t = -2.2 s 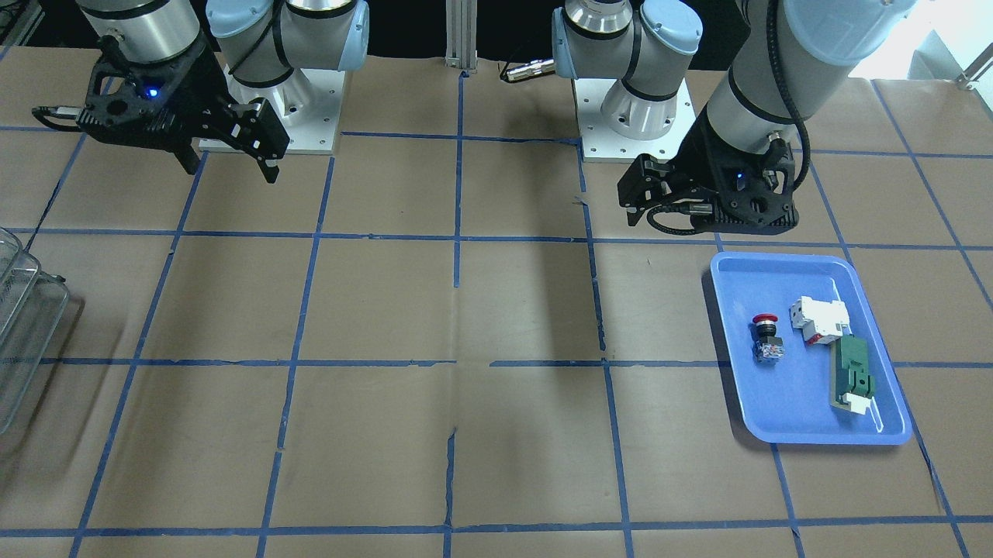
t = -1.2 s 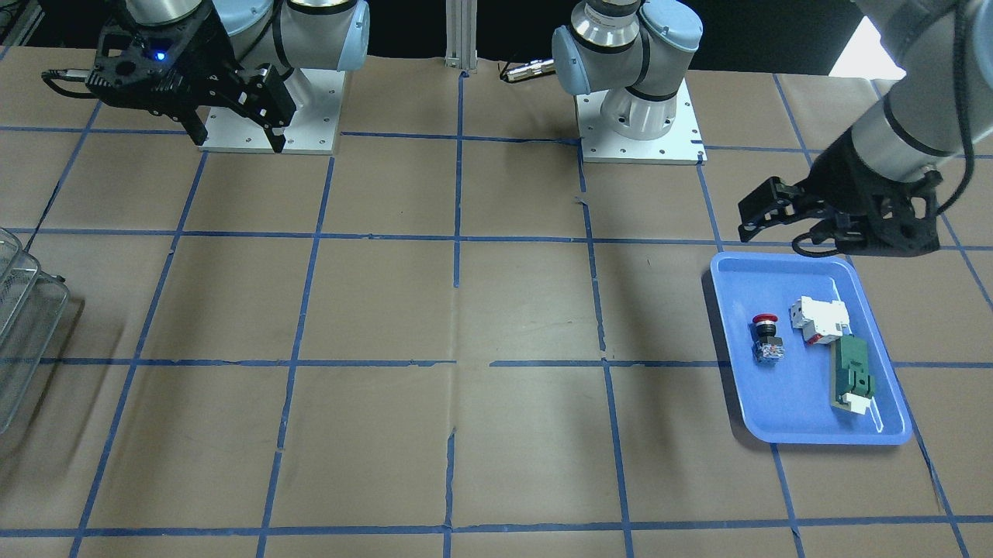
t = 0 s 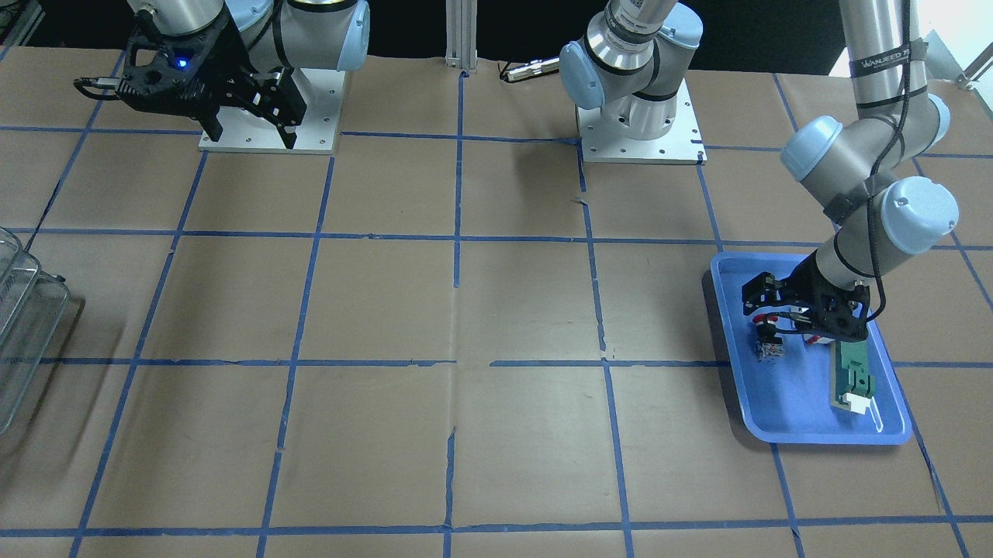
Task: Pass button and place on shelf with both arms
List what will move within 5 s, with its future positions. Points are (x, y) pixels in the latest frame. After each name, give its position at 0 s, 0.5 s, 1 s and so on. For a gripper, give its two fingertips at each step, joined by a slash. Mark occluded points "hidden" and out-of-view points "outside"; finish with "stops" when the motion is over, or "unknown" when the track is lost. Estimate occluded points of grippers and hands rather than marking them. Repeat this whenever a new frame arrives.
red push button: (766, 336) (766, 336) (766, 336) (774, 343) (758, 342) (702, 326) (610, 281) (510, 226) (480, 194) (457, 173) (449, 169)
robot's left gripper: (797, 322)/(746, 311) (787, 324)/(738, 316) (774, 324)/(745, 320) (783, 331)/(760, 325) (782, 346)/(759, 331) (730, 337)/(715, 314) (630, 304)/(622, 278) (530, 248)/(531, 224) (490, 212)/(493, 189) (478, 207)/(481, 184) (472, 203)/(475, 179)
robot's right gripper: (288, 144)/(221, 136) (290, 146)/(223, 138) (290, 147)/(224, 139) (288, 147)/(221, 140) (286, 147)/(219, 139) (281, 150)/(214, 140) (260, 152)/(201, 130) (238, 144)/(196, 111) (244, 148)/(221, 115) (273, 136)/(274, 103) (324, 131)/(338, 91)

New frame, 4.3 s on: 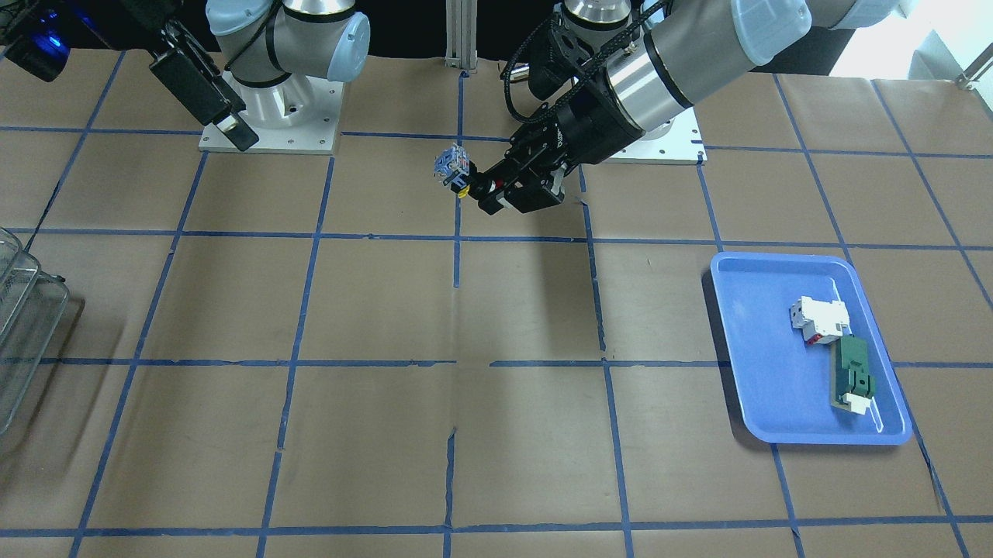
red push button: (461, 175) (452, 170) (444, 166) (442, 167) (440, 168) (437, 172) stops
robot's left gripper: (481, 207)/(484, 183) (476, 206)/(479, 183) (464, 199)/(467, 176) (461, 200)/(464, 177) (461, 201)/(462, 176) (453, 204)/(455, 181) stops
robot's right gripper: (252, 144)/(243, 111) (309, 128)/(321, 91) (339, 139)/(354, 93) (372, 149)/(379, 100) (405, 162)/(408, 112) (415, 167)/(418, 115) (414, 182)/(417, 128) (413, 184)/(418, 128) (412, 188)/(417, 132) stops

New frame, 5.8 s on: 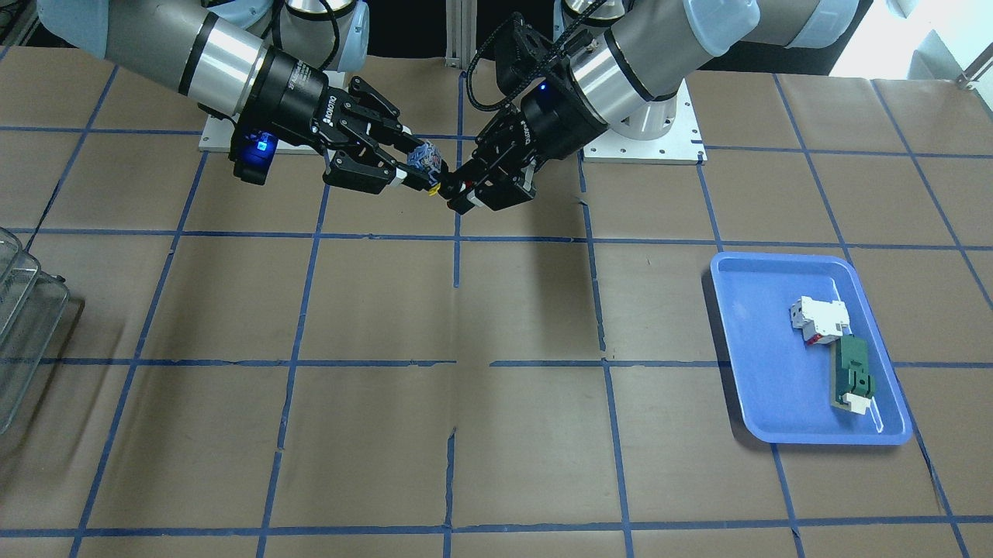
red push button: (433, 174) (432, 177) (430, 180) (397, 199) (296, 222) (138, 227) (6, 231) hidden hidden hidden hidden
robot's left gripper: (452, 207)/(452, 185) (446, 205)/(446, 181) (452, 214)/(453, 162) (480, 234)/(468, 177) (559, 272)/(519, 217) (658, 292)/(590, 253) (695, 260)/(621, 238) (687, 207)/(619, 204) (709, 182)/(643, 189) (736, 179)/(668, 193) (740, 184)/(672, 200)
robot's right gripper: (423, 181)/(426, 154) (424, 179)/(427, 154) (423, 180)/(425, 156) (387, 201)/(392, 178) (300, 231)/(302, 212) (144, 238)/(137, 222) outside outside outside outside outside

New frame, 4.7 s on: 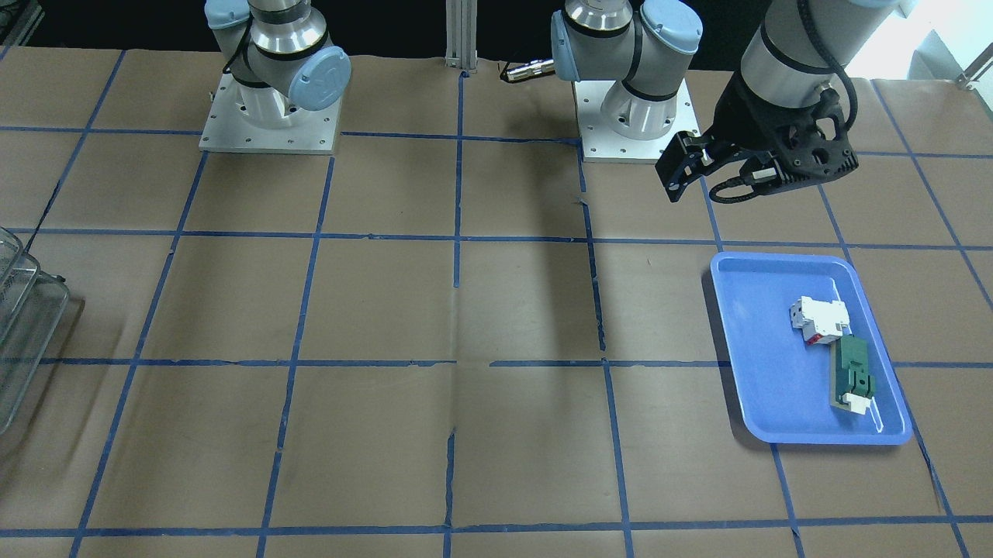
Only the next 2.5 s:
robot's right gripper: outside outside outside (180, 179)/(130, 150) (282, 160)/(216, 148) (275, 152)/(204, 146)

